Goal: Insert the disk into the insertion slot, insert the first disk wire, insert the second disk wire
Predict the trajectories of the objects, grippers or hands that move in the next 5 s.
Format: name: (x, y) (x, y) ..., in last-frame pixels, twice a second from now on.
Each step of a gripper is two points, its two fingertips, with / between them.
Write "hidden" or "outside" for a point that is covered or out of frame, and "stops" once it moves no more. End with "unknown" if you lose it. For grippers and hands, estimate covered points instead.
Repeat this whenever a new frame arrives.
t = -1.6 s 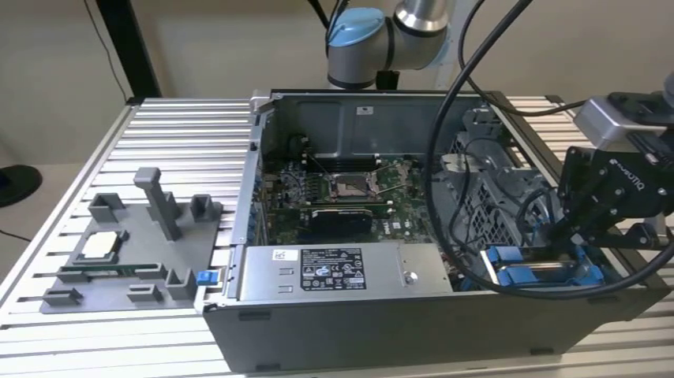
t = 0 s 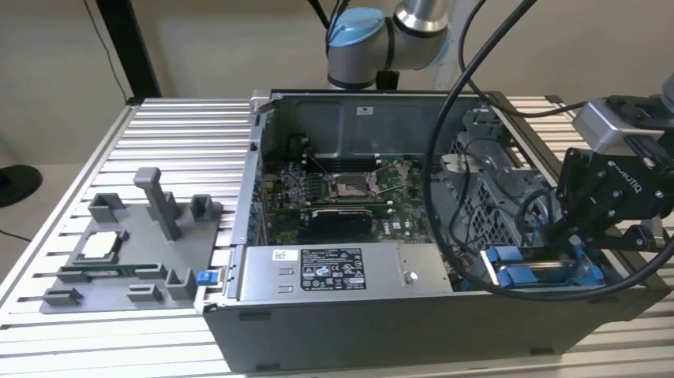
gripper: (555, 241)/(555, 241) (554, 241)/(554, 241) (553, 243)/(553, 243) (552, 243)/(552, 243) (554, 241)/(554, 241) (563, 230)/(563, 230) (569, 222)/(569, 222) (577, 221)/(577, 221) (585, 218)/(585, 218) (584, 208)/(596, 225) (572, 185)/(617, 246)

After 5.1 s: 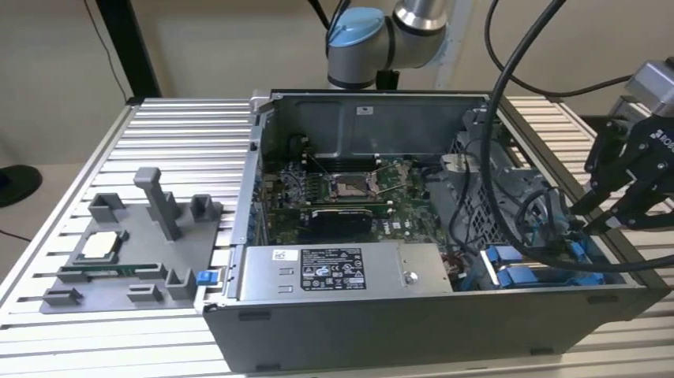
disk data cable with blue connector: (551, 201) (551, 201) (551, 201) (551, 201) (551, 201) (550, 198) (548, 195) (543, 198) (538, 200) (533, 203) (532, 204)
gripper: (572, 185)/(616, 247) (570, 186)/(613, 247) (570, 186)/(613, 247) (570, 187)/(613, 248) (572, 197)/(604, 242) (581, 220)/(581, 220) (580, 212)/(580, 212) (566, 213)/(566, 213) (554, 217)/(554, 217) (560, 219)/(560, 219) (567, 220)/(567, 220)

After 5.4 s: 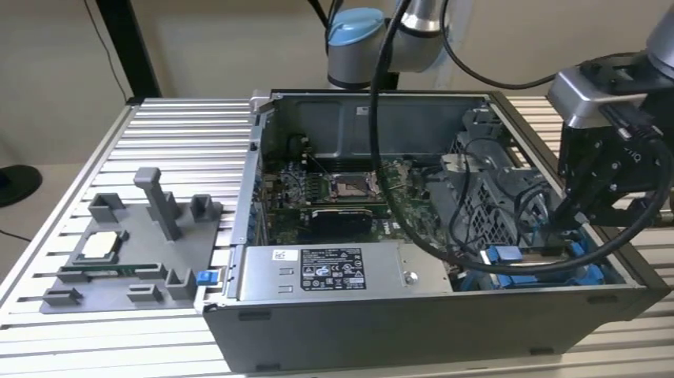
disk data cable with blue connector: (532, 204) (529, 206) (526, 209) (525, 209) (525, 209) (525, 209) (525, 211) stops
gripper: (563, 222)/(563, 222) (553, 225)/(553, 225) (549, 229)/(549, 229) (547, 229)/(547, 229) (547, 229)/(547, 229) (548, 230)/(548, 230) (548, 232)/(548, 232) (550, 233)/(550, 233) stops

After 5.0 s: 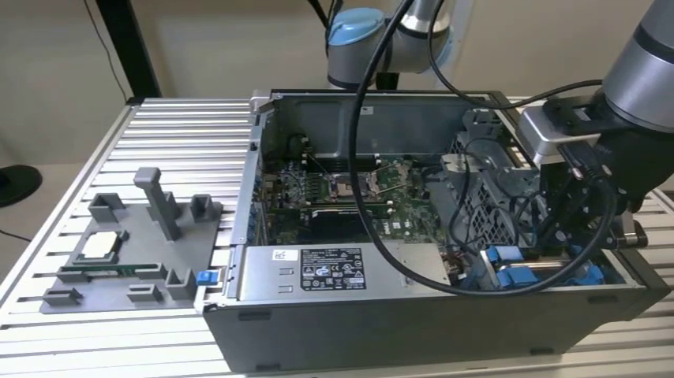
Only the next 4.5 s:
gripper: (547, 237)/(547, 237) (546, 238)/(546, 238) (546, 239)/(546, 239) (544, 240)/(544, 240) (543, 241)/(543, 241) (542, 243)/(542, 243) (541, 245)/(541, 245) (529, 208)/(566, 272) (537, 196)/(576, 261) (546, 182)/(588, 248)

